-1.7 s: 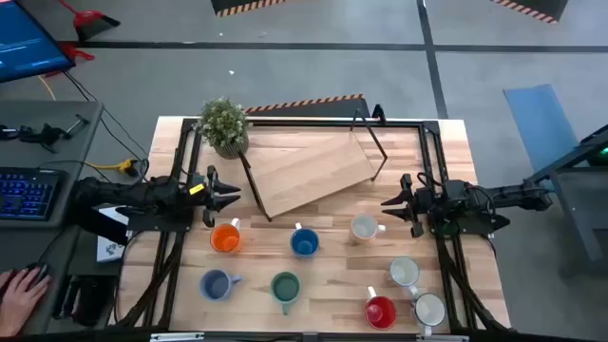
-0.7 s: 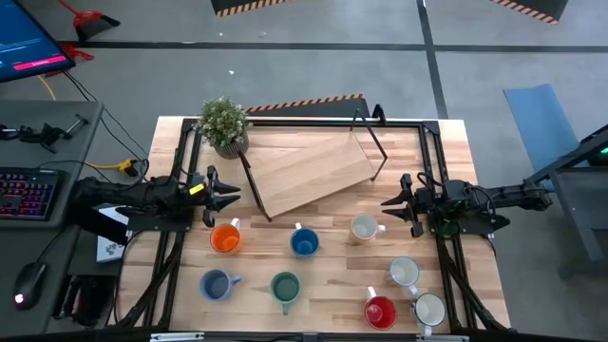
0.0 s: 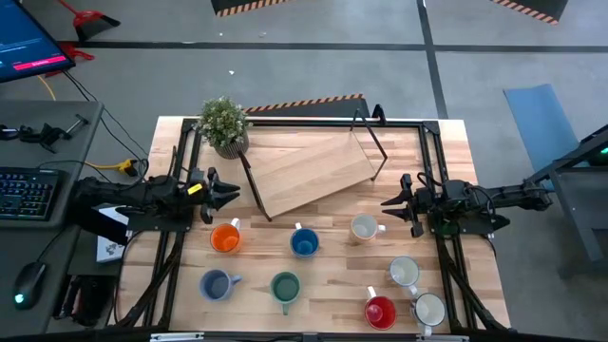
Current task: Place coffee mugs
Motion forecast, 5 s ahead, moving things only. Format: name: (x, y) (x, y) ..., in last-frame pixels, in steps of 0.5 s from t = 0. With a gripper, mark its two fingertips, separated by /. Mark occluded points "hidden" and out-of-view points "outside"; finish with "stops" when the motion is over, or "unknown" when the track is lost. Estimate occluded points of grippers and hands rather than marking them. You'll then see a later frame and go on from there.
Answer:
robot's left gripper: (240, 189)/(239, 194) (237, 180)/(237, 183) (222, 164)/(220, 167) (217, 161)/(215, 165) (224, 172)/(222, 177) (236, 205)/(236, 211) stops
robot's right gripper: (382, 210)/(381, 205) (382, 210)/(381, 205) (383, 208)/(381, 204) (394, 191)/(393, 187) (375, 190)/(377, 186) (375, 205)/(377, 202) (365, 210)/(367, 206) (360, 208)/(362, 204) (359, 208)/(361, 204) (356, 208)/(358, 204) (361, 218)/(362, 213)

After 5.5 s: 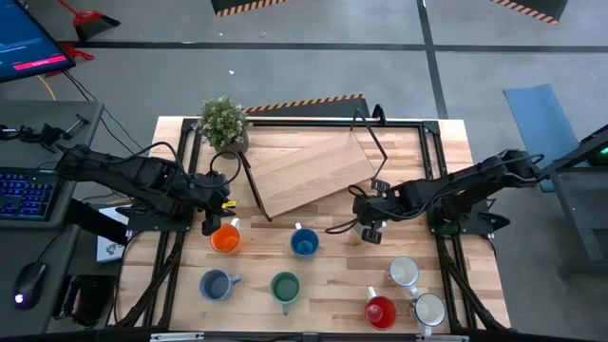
yellow mug with white interior: (365, 229) (365, 229) (365, 229) (365, 229) (365, 229) (365, 229) (363, 228) (356, 217) (346, 184) (343, 158) (343, 160)
robot's right gripper: (360, 215)/(361, 211) (360, 214)/(360, 209) (362, 215)/(363, 210) (360, 215)/(360, 210) (358, 220)/(358, 215) (358, 220)/(358, 216) (358, 218)/(358, 218) (354, 208)/(354, 208) (340, 165)/(340, 165) (346, 151)/(346, 151) (346, 151)/(347, 150)

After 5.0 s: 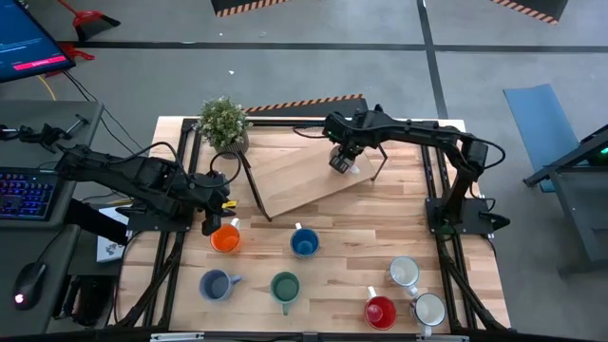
yellow mug with white interior: (343, 160) (343, 156) (344, 154) hidden hidden hidden hidden hidden (347, 146) (347, 141) (348, 137)
robot's right gripper: (346, 151)/(347, 150) (343, 143)/(346, 139) (340, 136)/(343, 133) (334, 163)/(336, 160) (336, 173)/(337, 169) (339, 169)/(341, 166) (338, 168)/(340, 164) (338, 167)/(340, 163) (337, 158)/(339, 154) (338, 148)/(340, 145) (333, 158)/(335, 155)

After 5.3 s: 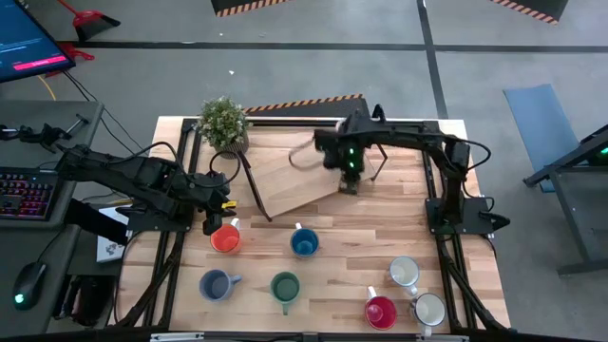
orange mug: (225, 237) (225, 237) (225, 237) (225, 237) (225, 237) (225, 237) (226, 237) (231, 235) (248, 213) (279, 165) (282, 165)
robot's left gripper: (235, 208)/(236, 214) (237, 210)/(239, 216) (225, 231)/(225, 237) (217, 221)/(217, 227) (225, 220)/(226, 226) (231, 222)/(231, 228) (230, 226)/(230, 227) (227, 222)/(227, 222) (250, 183)/(250, 183) (274, 153)/(274, 153) (279, 153)/(279, 153)
robot's right gripper: (354, 188)/(355, 184) (368, 209)/(368, 204) (361, 214)/(363, 210) stops

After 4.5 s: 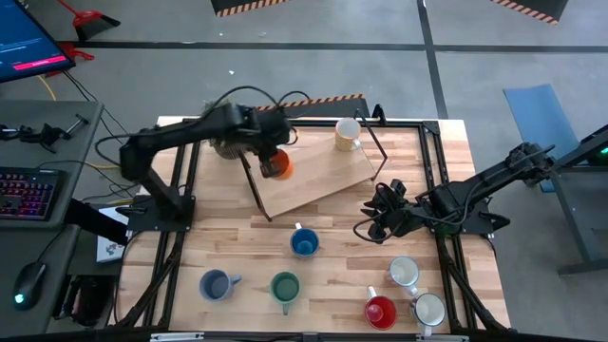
robot's left gripper: (274, 153)/(274, 153) (279, 153)/(279, 153) (280, 151)/(281, 155) (281, 141)/(284, 148) (270, 184)/(270, 192) (223, 230)/(223, 239) (217, 233)/(217, 242) (216, 234)/(216, 243) (218, 232)/(218, 241) stops
robot's right gripper: (361, 210)/(363, 206) (361, 210)/(363, 206) (361, 210)/(363, 206) (361, 210)/(363, 206) (352, 214)/(353, 210) (323, 221)/(323, 216) (308, 234)/(308, 229) (306, 230)/(306, 225) (307, 232)/(308, 228) (303, 233)/(303, 228) (302, 235)/(303, 230)

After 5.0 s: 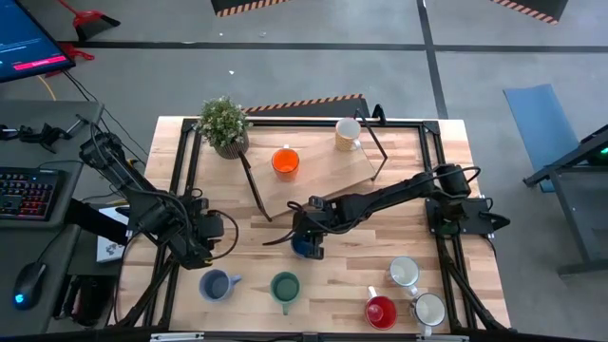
dark blue mug with white handle: (304, 242) (306, 235) (308, 212) (320, 154) (321, 155) (321, 155) (321, 152) (321, 152) (321, 152) hidden hidden
robot's right gripper: (302, 235)/(303, 230) (302, 232)/(302, 231) (307, 197)/(307, 197) (323, 140)/(323, 140) (324, 146)/(324, 146) (323, 146)/(323, 145) (323, 141)/(325, 138) (308, 136)/(309, 133) (304, 162)/(305, 158) (300, 165)/(301, 162) (295, 169)/(296, 165)

